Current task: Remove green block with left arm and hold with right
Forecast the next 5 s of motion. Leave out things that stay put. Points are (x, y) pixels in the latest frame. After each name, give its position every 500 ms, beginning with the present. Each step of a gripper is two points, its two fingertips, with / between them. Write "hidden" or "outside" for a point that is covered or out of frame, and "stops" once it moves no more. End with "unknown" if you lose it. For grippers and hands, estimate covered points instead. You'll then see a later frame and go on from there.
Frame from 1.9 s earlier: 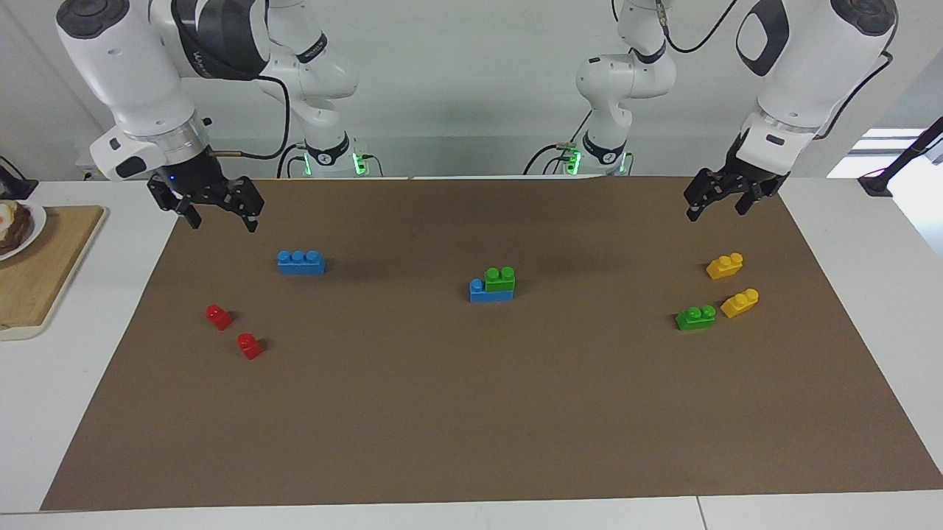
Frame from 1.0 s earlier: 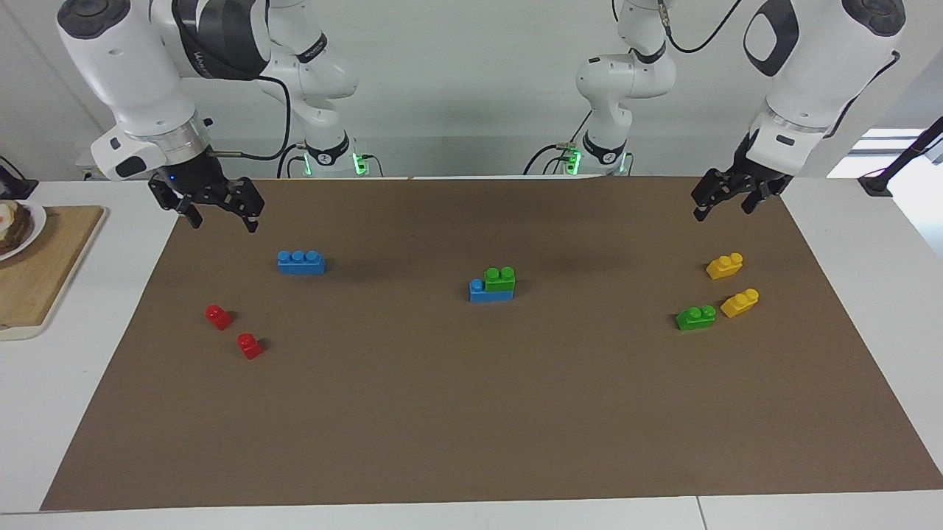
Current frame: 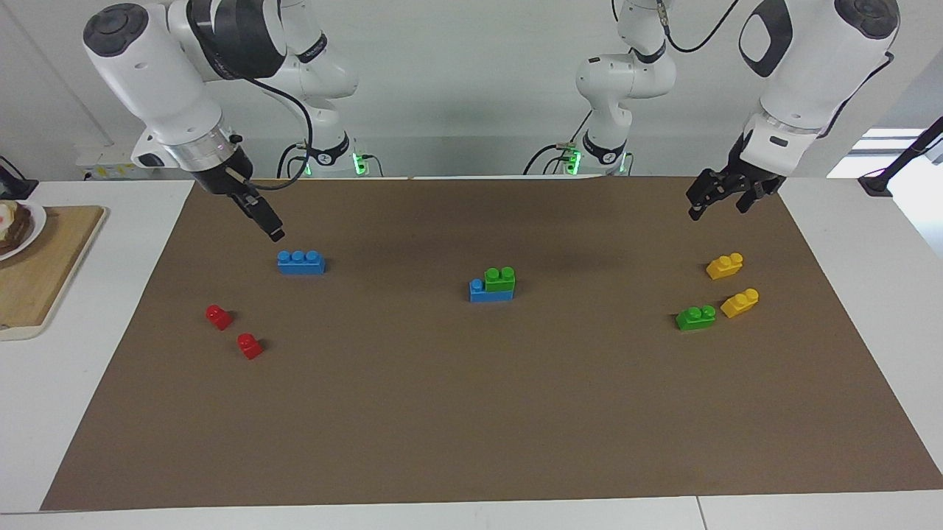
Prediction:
robot's left gripper: (696, 216)/(740, 209) (649, 227)/(685, 211) (593, 247)/(613, 218) (579, 277)/(578, 242) (544, 279)/(534, 245) (518, 282)/(505, 249) (508, 296)/(495, 264) (509, 297)/(495, 265) (508, 298)/(494, 266) (501, 295)/(488, 263) (500, 294)/(488, 263)
robot's right gripper: (252, 210)/(279, 237) (308, 205)/(321, 238) (367, 218)/(370, 256) (407, 232)/(405, 270) (429, 242)/(429, 277) (441, 249)/(443, 282) (452, 258)/(455, 290) (458, 266)/(461, 298) (466, 270)/(470, 301) (473, 275)/(476, 305) (473, 278)/(476, 305)

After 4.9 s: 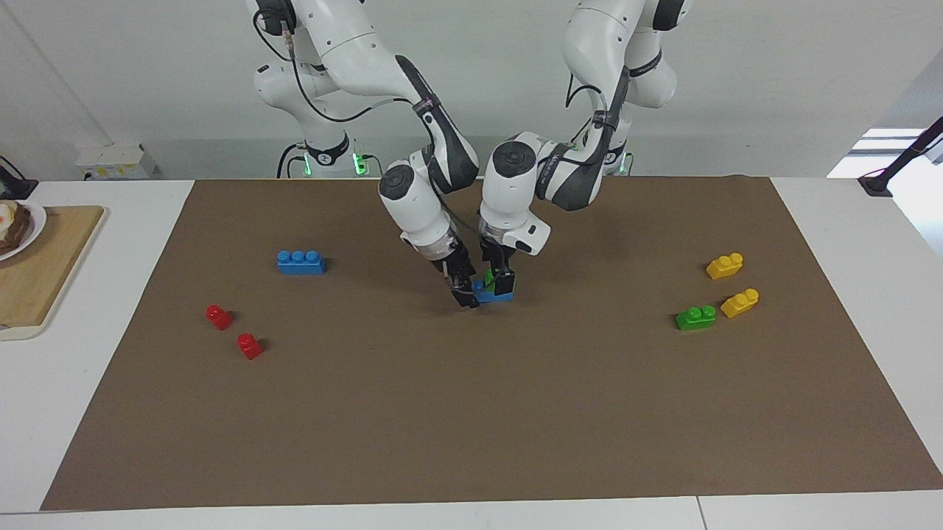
green block: (498, 280) (498, 280) (498, 280) (499, 278) (500, 277) (503, 274) (532, 262) (580, 246) (652, 249) (680, 259) (679, 267)
blue block: (491, 292) (492, 292) (494, 292) (493, 291) (492, 290) (494, 289) (490, 289) (452, 295) (354, 306) (320, 304) (308, 301)
robot's left gripper: (499, 294)/(487, 262) (501, 294)/(489, 263) (503, 295)/(491, 263) (500, 291)/(492, 264) (499, 284)/(495, 270) (501, 281)/(498, 269) (531, 268)/(529, 255) (578, 253)/(580, 240) (652, 258)/(659, 246) (678, 254)/(689, 248) (675, 265)/(687, 262)
robot's right gripper: (472, 277)/(476, 306) (476, 286)/(478, 300) (476, 288)/(478, 299) (476, 288)/(478, 299) (477, 288)/(478, 299) (478, 287)/(479, 298) (478, 289)/(479, 300) (435, 296)/(437, 308) (331, 307)/(330, 321) (306, 302)/(304, 315) (297, 299)/(295, 312)

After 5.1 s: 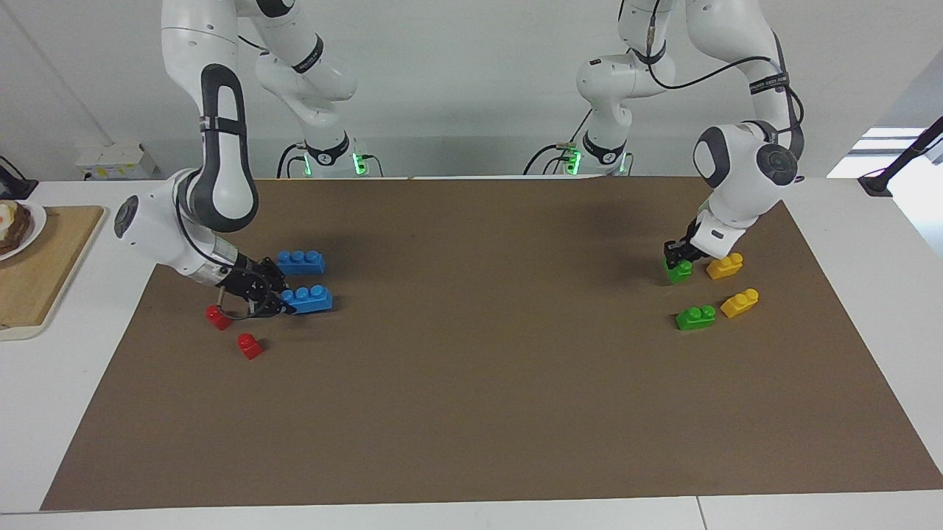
robot's left gripper: (672, 266)/(685, 264) (663, 268)/(676, 266) (660, 268)/(674, 266) (651, 267)/(684, 263) (669, 257)/(706, 253) (688, 236)/(728, 233) (704, 187)/(749, 185) (703, 190)/(747, 185) (694, 205)/(739, 199) (699, 206)/(746, 201) (687, 202)/(734, 198)
robot's right gripper: (295, 299)/(294, 312) (301, 300)/(300, 313) (302, 303)/(300, 316) (300, 302)/(298, 317) (296, 282)/(293, 317) (257, 271)/(256, 307) (218, 245)/(240, 271) (196, 229)/(241, 237) (191, 223)/(242, 224) (200, 215)/(253, 214) (205, 215)/(258, 213)

